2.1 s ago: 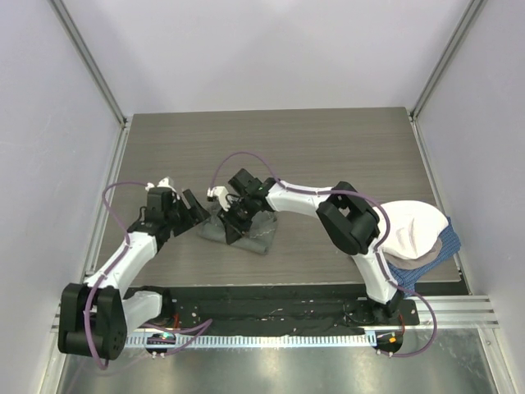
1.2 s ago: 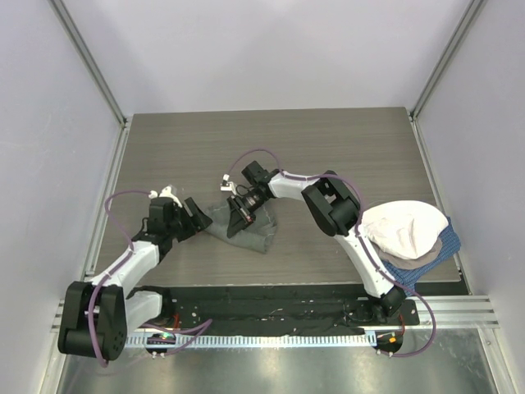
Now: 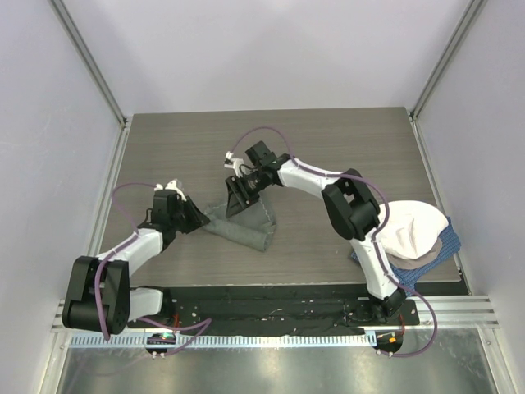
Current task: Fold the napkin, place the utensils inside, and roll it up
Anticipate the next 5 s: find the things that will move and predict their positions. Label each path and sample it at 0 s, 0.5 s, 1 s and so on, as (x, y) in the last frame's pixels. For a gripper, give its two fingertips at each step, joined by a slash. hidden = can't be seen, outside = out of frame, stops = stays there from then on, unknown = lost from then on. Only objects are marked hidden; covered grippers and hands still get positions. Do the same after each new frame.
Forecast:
grey cloth napkin: (244, 223) (244, 222) (244, 221) (245, 221) (246, 226) (249, 231) (250, 232) (250, 232) (249, 232) stops
robot's left gripper: (205, 220)/(208, 219) (207, 220)/(209, 218) (207, 220)/(210, 218) (203, 223)/(215, 216) (194, 220)/(213, 209) (197, 224)/(214, 214) (205, 223)/(216, 218) (213, 219)/(215, 218) stops
robot's right gripper: (227, 217)/(234, 213) (220, 238)/(228, 218) (225, 238)/(232, 218) (228, 233)/(231, 224) (228, 235)/(230, 231) (228, 242)/(230, 240) (230, 240)/(232, 240) (229, 238)/(233, 238) (233, 218)/(244, 207) (224, 239)/(233, 220) (227, 240)/(236, 223)

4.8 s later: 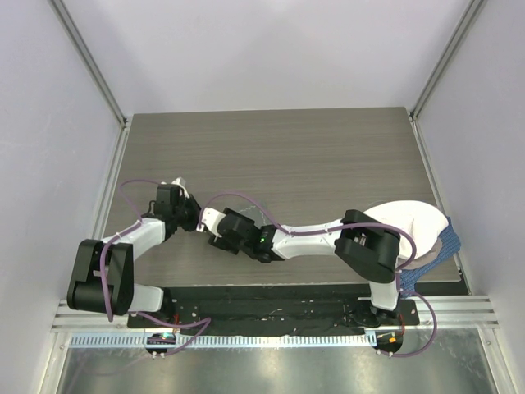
grey cloth napkin: (247, 229) (246, 230) (245, 231) (241, 236) (240, 237) (241, 237) (241, 237) (240, 237) (240, 236) (240, 238) (240, 242)
robot's left gripper: (209, 220)/(211, 220) (209, 221)/(211, 220) (203, 223)/(217, 214) (197, 222)/(211, 213) (201, 230)/(210, 224) (208, 229)/(208, 228) (209, 228)/(209, 228) (209, 227)/(210, 227) (200, 227)/(215, 218) (191, 227)/(207, 217) (198, 232)/(209, 225)
robot's right gripper: (227, 238)/(236, 221) (228, 241)/(236, 224) (234, 240)/(239, 230) (232, 246)/(235, 240) (231, 245)/(234, 240) (233, 244)/(240, 235) (221, 247)/(229, 227) (227, 247)/(234, 228) (231, 242)/(235, 233) (231, 248)/(235, 243) (230, 248)/(233, 244)

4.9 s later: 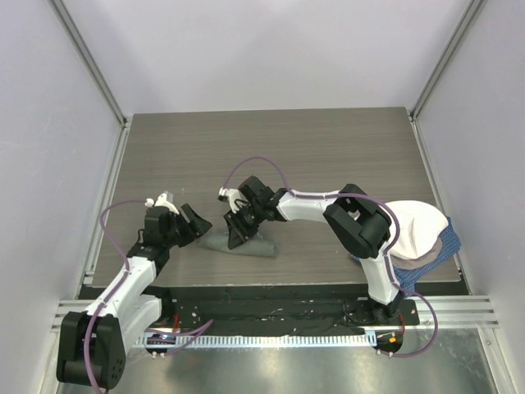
grey cloth napkin: (240, 242) (241, 242) (241, 242) (240, 240) (239, 238) (239, 233) (240, 235) (242, 235) (242, 233) (243, 231) (243, 229)
robot's left gripper: (197, 231)/(210, 223) (205, 231)/(208, 229) (209, 229)/(209, 228) (209, 228)/(209, 228) (211, 228)/(211, 228) (197, 223)/(212, 214) (200, 224)/(213, 217) (211, 222)/(213, 221) (213, 222)/(214, 220) (214, 219)/(216, 218) (212, 218)/(220, 212)
robot's right gripper: (230, 248)/(234, 244) (229, 247)/(233, 244) (232, 239)/(242, 227) (230, 252)/(237, 231) (234, 250)/(240, 231) (233, 244)/(238, 232) (231, 241)/(237, 234) (232, 238)/(238, 234) (237, 230)/(247, 215) (234, 240)/(241, 220) (235, 237)/(241, 223)

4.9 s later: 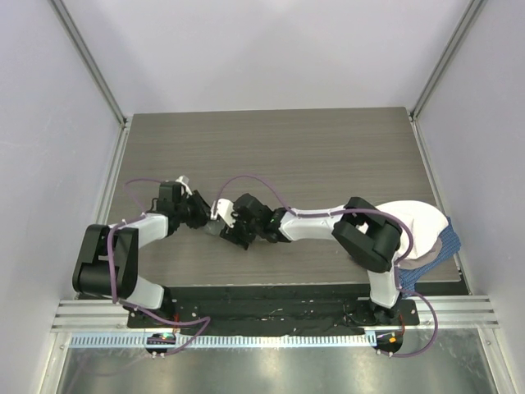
grey cloth napkin: (243, 230) (245, 227) (247, 226) (247, 224) (248, 219) (248, 218) (248, 216) (249, 211) (251, 207) stops
robot's left gripper: (214, 219)/(218, 215) (199, 214)/(214, 204) (204, 220)/(217, 213) (215, 213)/(218, 211) (217, 209)/(219, 208) (218, 209)/(220, 208) (218, 210)/(221, 207) (204, 196)/(219, 186) (195, 190)/(214, 179) (203, 194)/(219, 183) (213, 196)/(229, 186)
robot's right gripper: (234, 240)/(241, 223) (237, 231)/(241, 225) (239, 229)/(242, 227) (238, 225)/(243, 225) (245, 210)/(257, 197) (240, 230)/(247, 207) (243, 228)/(250, 208) (245, 217)/(250, 209) (247, 209)/(253, 208) (248, 206)/(255, 208) (248, 200)/(260, 200)

